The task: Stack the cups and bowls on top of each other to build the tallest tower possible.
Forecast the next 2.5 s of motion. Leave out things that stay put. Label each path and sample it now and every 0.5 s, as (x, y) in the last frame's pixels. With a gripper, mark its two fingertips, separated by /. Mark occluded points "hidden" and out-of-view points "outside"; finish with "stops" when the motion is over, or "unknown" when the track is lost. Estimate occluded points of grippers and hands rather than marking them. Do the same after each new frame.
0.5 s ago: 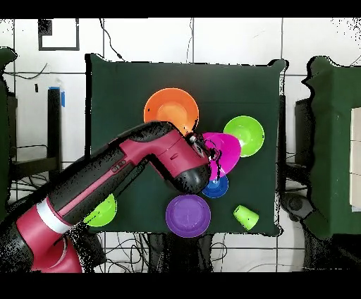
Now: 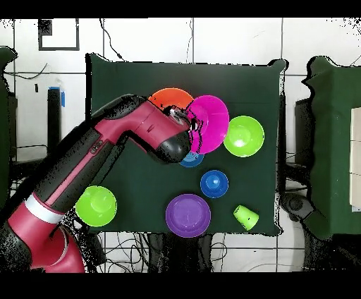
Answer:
magenta bowl: (206, 125) (204, 114) (209, 113) (212, 111) (214, 112) (215, 113)
robot gripper: (195, 125)/(190, 124) (191, 119)/(185, 119) (196, 118)/(190, 118) (200, 117)/(194, 117) (201, 118)/(196, 118) (202, 120)/(197, 120)

